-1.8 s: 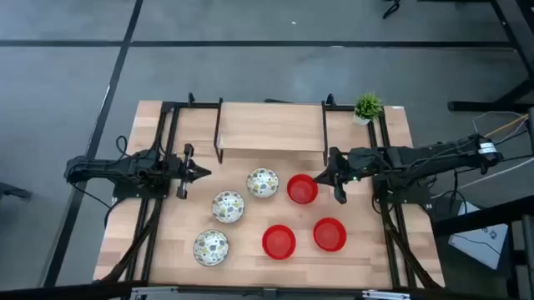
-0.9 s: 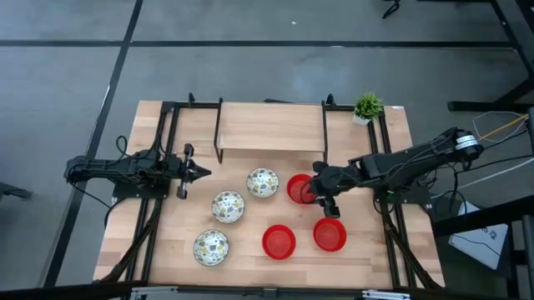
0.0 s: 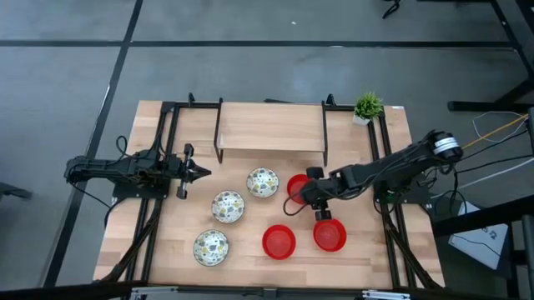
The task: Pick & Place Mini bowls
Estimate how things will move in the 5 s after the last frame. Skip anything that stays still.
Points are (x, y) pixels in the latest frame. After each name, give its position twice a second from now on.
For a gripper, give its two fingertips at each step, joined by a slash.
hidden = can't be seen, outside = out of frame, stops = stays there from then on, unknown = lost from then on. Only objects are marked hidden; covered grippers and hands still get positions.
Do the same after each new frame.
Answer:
red mini bowl: (302, 189) (302, 189) (303, 188) (304, 187) (297, 187) (292, 186) (287, 182) (287, 162) (296, 134) (301, 123) (302, 120)
robot's right gripper: (304, 203)/(303, 195) (304, 206)/(302, 198) (304, 205)/(303, 200) (303, 202)/(303, 201) (296, 203)/(296, 203) (293, 201)/(293, 200) (290, 198)/(290, 197) (288, 175)/(288, 175) (296, 148)/(296, 147) (301, 137)/(301, 136) (301, 132)/(301, 132)

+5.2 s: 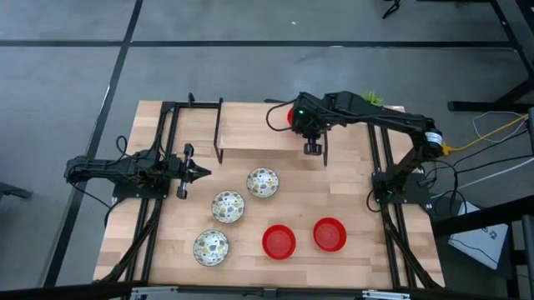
robot's right gripper: (301, 132)/(301, 131) (300, 131)/(300, 130) (298, 132)/(298, 132) (297, 134)/(297, 132) (298, 134)/(299, 129) (301, 131)/(302, 123) (303, 138)/(303, 129) (301, 159)/(300, 150) (301, 183)/(299, 174) (310, 207)/(307, 197) (319, 225)/(317, 216)

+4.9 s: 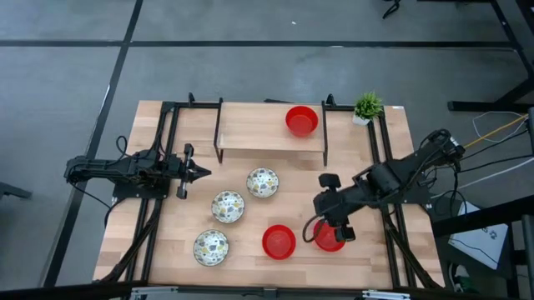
red mini bowl: (330, 234) (330, 234) (330, 234) (330, 234) (330, 234) (329, 234) (329, 233) (329, 233) (328, 232) (326, 232) (317, 225)
robot's right gripper: (318, 221)/(315, 211) (321, 240)/(320, 230) (324, 247)/(323, 238) (323, 253)/(323, 244) (325, 257)/(326, 248) (325, 257)/(326, 248) (324, 257)/(325, 249) (324, 253)/(324, 251) (325, 255)/(325, 254) (324, 251)/(324, 251) (315, 245)/(315, 245)

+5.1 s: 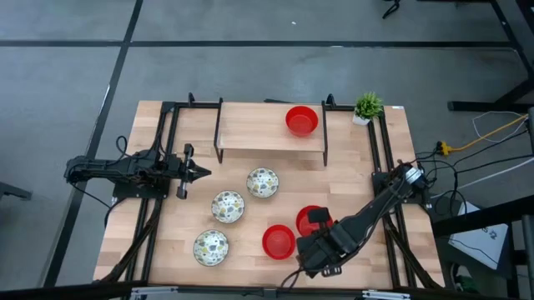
red mini bowl: (315, 223) (312, 218) (309, 216) (299, 203) (289, 190) (280, 172) (279, 151) (281, 128) (286, 114) (291, 108) (299, 108)
robot's right gripper: (315, 243)/(315, 242) (314, 237)/(314, 237) (313, 234)/(313, 234) (304, 226)/(304, 226) (295, 210)/(295, 209) (287, 189)/(287, 189) (284, 167)/(284, 167) (286, 142)/(285, 141) (289, 126)/(289, 126) (293, 120)/(293, 120) (300, 121)/(300, 120)

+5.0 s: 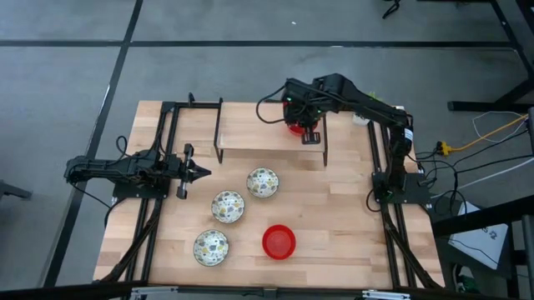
red mini bowl: (299, 108) (301, 111) (303, 116) stops

